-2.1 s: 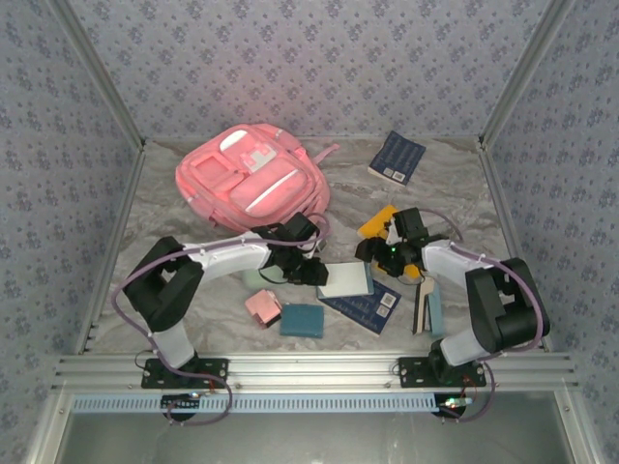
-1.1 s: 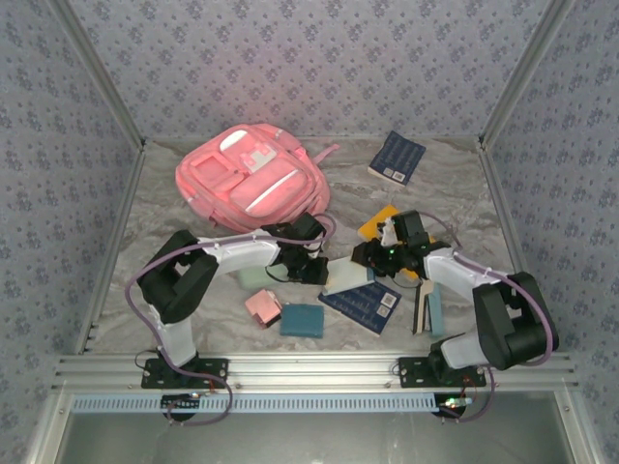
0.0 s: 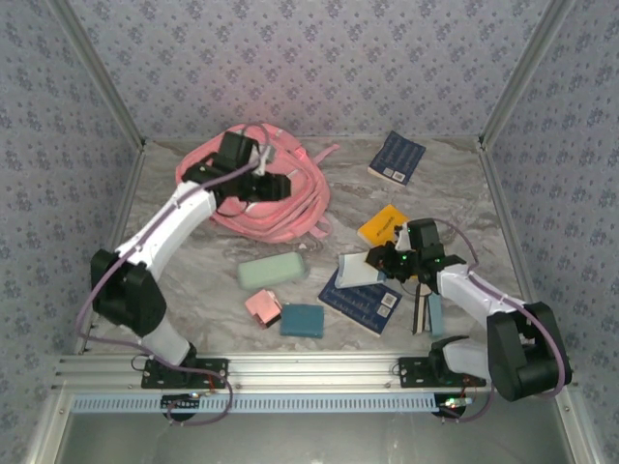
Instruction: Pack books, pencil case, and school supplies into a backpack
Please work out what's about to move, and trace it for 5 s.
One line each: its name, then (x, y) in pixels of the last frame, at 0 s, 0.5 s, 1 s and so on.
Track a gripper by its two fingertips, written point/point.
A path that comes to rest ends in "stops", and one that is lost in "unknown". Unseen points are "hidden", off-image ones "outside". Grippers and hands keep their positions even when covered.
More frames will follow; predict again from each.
pink backpack: (253, 183) (253, 183) (255, 183) (257, 184) (261, 185) (269, 186) (264, 189) (264, 187) (265, 185) (259, 184) (251, 191)
small white notebook: (361, 270) (358, 262) (358, 261) (359, 259) (359, 251) (350, 216) (334, 185) hidden hidden hidden hidden
robot's left gripper: (258, 186)/(275, 183) (253, 179)/(266, 176) (264, 191)/(273, 188) (267, 197)/(269, 197) (266, 173)/(266, 173) (246, 138)/(246, 138) (247, 141)/(247, 141) (245, 134)/(245, 134) (238, 131)/(238, 131) (227, 130)/(227, 130) (230, 149)/(230, 149)
robot's right gripper: (366, 259)/(369, 261) (362, 251)/(365, 253) (364, 250)/(366, 253) (364, 250)/(367, 252) (367, 242)/(370, 244) (357, 202)/(359, 204) (332, 172)/(334, 175) (262, 172)/(264, 175) (239, 186)/(254, 198) (277, 165)/(291, 179) (303, 181)/(326, 185)

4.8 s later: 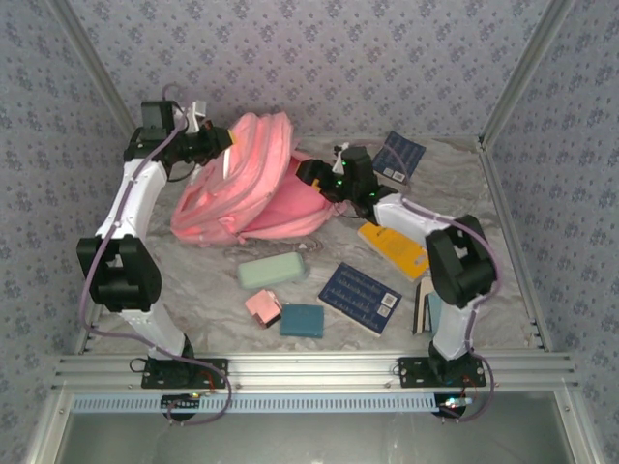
pink backpack: (253, 185) (247, 200) (247, 200) (247, 200) (247, 200) (247, 200) (247, 200) (260, 201) (273, 203) stops
robot's left gripper: (224, 138)/(224, 138) (238, 165)/(238, 165) (237, 168)/(237, 168) (238, 168)/(238, 168) (238, 168)/(238, 168) (239, 168)/(239, 168) (239, 168)/(239, 168) (246, 163)/(246, 163) (260, 153)/(260, 153) (264, 152)/(264, 152) (265, 150)/(265, 150)
robot's right gripper: (298, 169)/(313, 180) (285, 256)/(309, 244) (252, 317)/(273, 292) (255, 327)/(275, 301) (253, 327)/(273, 302) (254, 326)/(274, 302) (259, 317)/(273, 299) (303, 256)/(323, 247) (328, 209)/(346, 212) (289, 201)/(303, 208) (264, 188)/(278, 201)

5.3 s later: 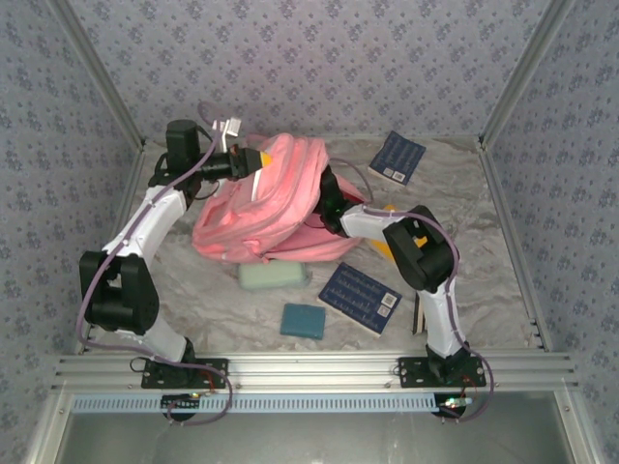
pink backpack: (278, 204) (278, 202) (264, 204) (264, 205) (265, 205) (265, 206) (265, 206) (270, 207) (292, 222) (306, 233) (308, 236)
teal wallet: (303, 321) (303, 321) (303, 321) (303, 321) (303, 321) (303, 319) (307, 298) (350, 246) (361, 233) hidden hidden
mint green pencil case: (273, 274) (273, 274) (273, 274) (273, 274) (273, 274) (273, 274) (273, 274) (274, 277) (281, 283) (282, 287) (282, 288)
robot's left gripper: (264, 151)/(264, 151) (253, 149)/(253, 149) (247, 159)/(247, 159) (249, 163)/(249, 163) (250, 163)/(250, 163) (250, 163)/(250, 163) (250, 163)/(250, 163) (259, 161)/(259, 161) (280, 165)/(280, 165) (288, 169)/(288, 169) (288, 171)/(288, 171)
robot's right gripper: (264, 182)/(278, 195) (306, 181)/(329, 189) (325, 217)/(351, 215) (299, 328)/(310, 293) (308, 337)/(314, 301) (308, 336)/(312, 311) (309, 314)/(317, 293) (347, 255)/(364, 246) (358, 246)/(376, 241) (319, 258)/(335, 253) (277, 250)/(292, 249)

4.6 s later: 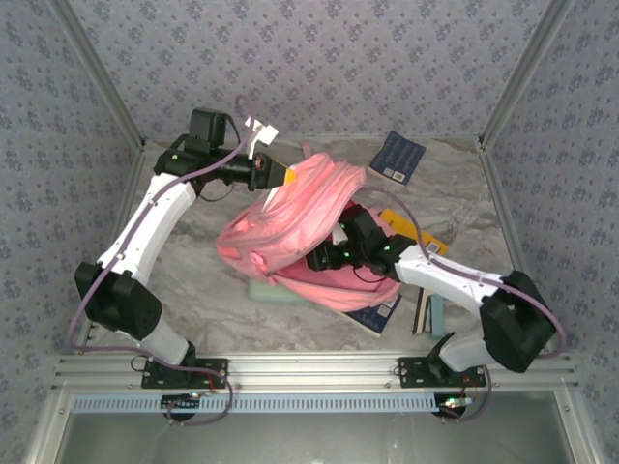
pink backpack: (309, 235) (308, 236) (299, 226) (275, 212) (256, 201) (256, 203) (256, 203) (256, 203) (256, 203) (268, 207) (279, 210)
mint green pencil case: (282, 287) (281, 288) (281, 288) (281, 288) (281, 288) (281, 288) (281, 288) (278, 291) (279, 281) (319, 256) (359, 231)
robot's left gripper: (288, 169)/(288, 169) (288, 171)/(288, 171) (278, 163)/(278, 163) (243, 151)/(243, 151) (239, 158)/(239, 158) (242, 162)/(242, 162) (242, 161)/(242, 161) (242, 161)/(242, 161) (242, 160)/(242, 160) (255, 155)/(255, 155) (269, 157)/(269, 157)
robot's right gripper: (308, 256)/(323, 251) (269, 248)/(286, 248) (264, 236)/(289, 235) (309, 224)/(339, 218) (297, 275)/(316, 246) (297, 300)/(304, 265) (299, 303)/(302, 270) (294, 306)/(296, 280) (295, 297)/(299, 276) (333, 249)/(351, 234) (375, 243)/(397, 236)

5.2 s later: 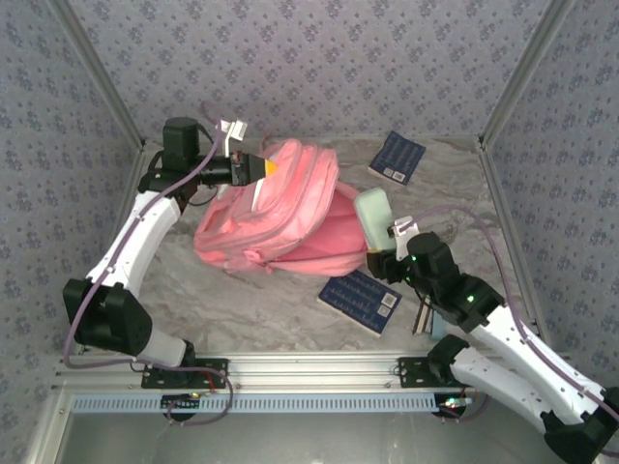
pink backpack: (283, 212) (291, 229) (290, 233) (290, 232) (291, 230) (291, 227) (278, 218) (278, 220) (282, 229) (285, 235) (286, 238)
mint green pencil case: (375, 221) (335, 237) hidden hidden hidden hidden hidden hidden hidden hidden hidden
robot's left gripper: (269, 159)/(269, 159) (271, 163)/(271, 163) (274, 167)/(274, 167) (276, 165)/(276, 165) (269, 165)/(269, 165) (261, 163)/(261, 163) (246, 165)/(246, 165) (260, 169)/(260, 169) (279, 181)/(279, 181) (286, 187)/(286, 187) (285, 198)/(290, 195)
robot's right gripper: (371, 250)/(392, 243) (333, 261)/(350, 250) (294, 275)/(306, 259) (266, 253)/(279, 234) (278, 259)/(296, 233) (309, 245)/(331, 225) (353, 238)/(382, 234) (369, 235)/(396, 240) (355, 197)/(372, 206) (328, 203)/(335, 208) (321, 214)/(322, 215)

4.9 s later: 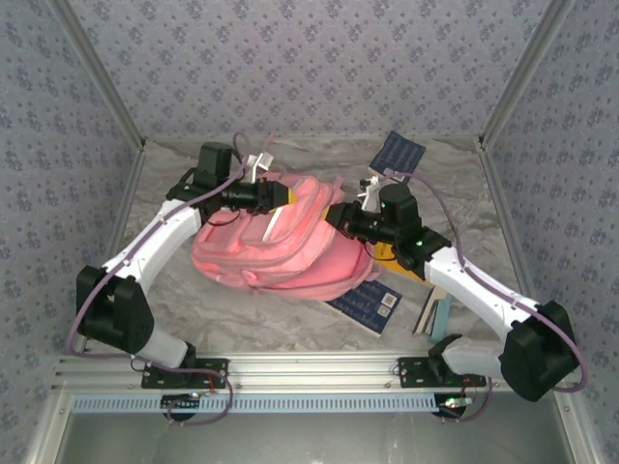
light blue stapler: (433, 311) (433, 311) (433, 311) (433, 311) (432, 311) (413, 308) (406, 305) (406, 302) (403, 277) (370, 248) (336, 225)
robot's left gripper: (285, 196)/(290, 193) (282, 206)/(286, 203) (275, 190)/(275, 190) (274, 178)/(274, 178) (279, 184)/(279, 184) (277, 182)/(277, 182) (276, 180)/(276, 180) (275, 180)/(275, 180) (274, 174)/(274, 174) (277, 166)/(277, 166) (279, 170)/(279, 170)
robot's right gripper: (322, 213)/(324, 214) (316, 218)/(317, 219) (319, 214)/(334, 221) (404, 238)/(438, 253) (428, 288)/(460, 310) (400, 290)/(425, 306) (397, 294)/(421, 306) (403, 291)/(420, 300) (405, 268)/(422, 277) (369, 228)/(384, 237) (324, 203)/(334, 214)

